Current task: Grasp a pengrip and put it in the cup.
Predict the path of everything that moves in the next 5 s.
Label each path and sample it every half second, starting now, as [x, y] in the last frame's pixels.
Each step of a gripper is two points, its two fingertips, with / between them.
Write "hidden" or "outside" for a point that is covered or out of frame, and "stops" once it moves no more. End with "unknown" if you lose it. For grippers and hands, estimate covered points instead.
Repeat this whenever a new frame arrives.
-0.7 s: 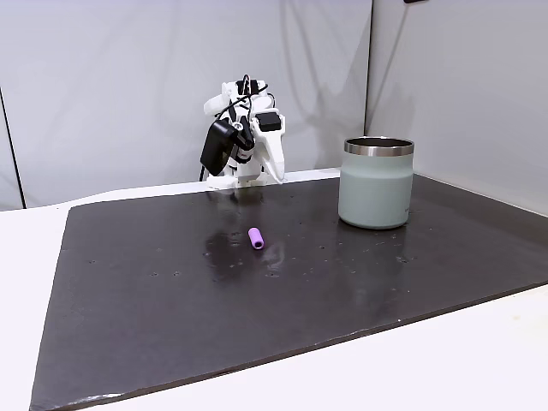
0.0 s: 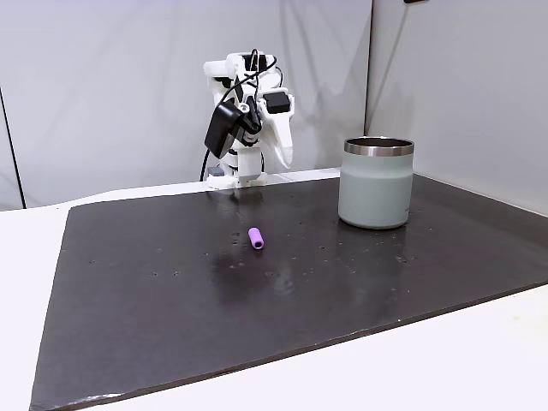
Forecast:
purple pen grip: [256, 239] [256, 239] [256, 239] [256, 239] [256, 239] [256, 239] [256, 239] [256, 239] [256, 239] [262, 220] [271, 189]
white robot gripper: [287, 168]/[289, 164] [285, 188]/[288, 187] [284, 209]/[287, 210] [279, 219]/[282, 221] [272, 221]/[277, 222] [266, 216]/[279, 216] [253, 215]/[271, 215] [246, 221]/[272, 222] [246, 232]/[277, 232] [251, 219]/[278, 217] [262, 190]/[281, 188]

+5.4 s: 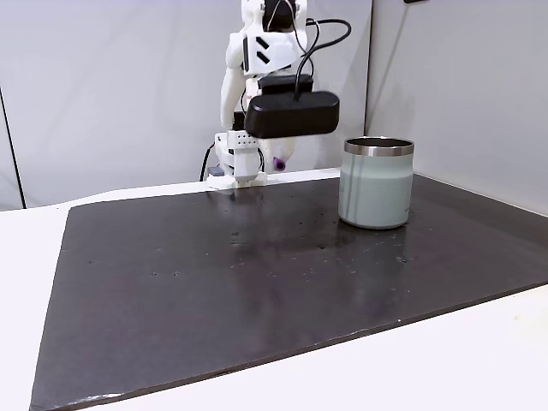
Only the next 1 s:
purple pen grip: [278, 164] [328, 142] [377, 120]
white robot gripper: [271, 167]/[283, 164] [322, 147]/[333, 143] [372, 127]/[383, 122]

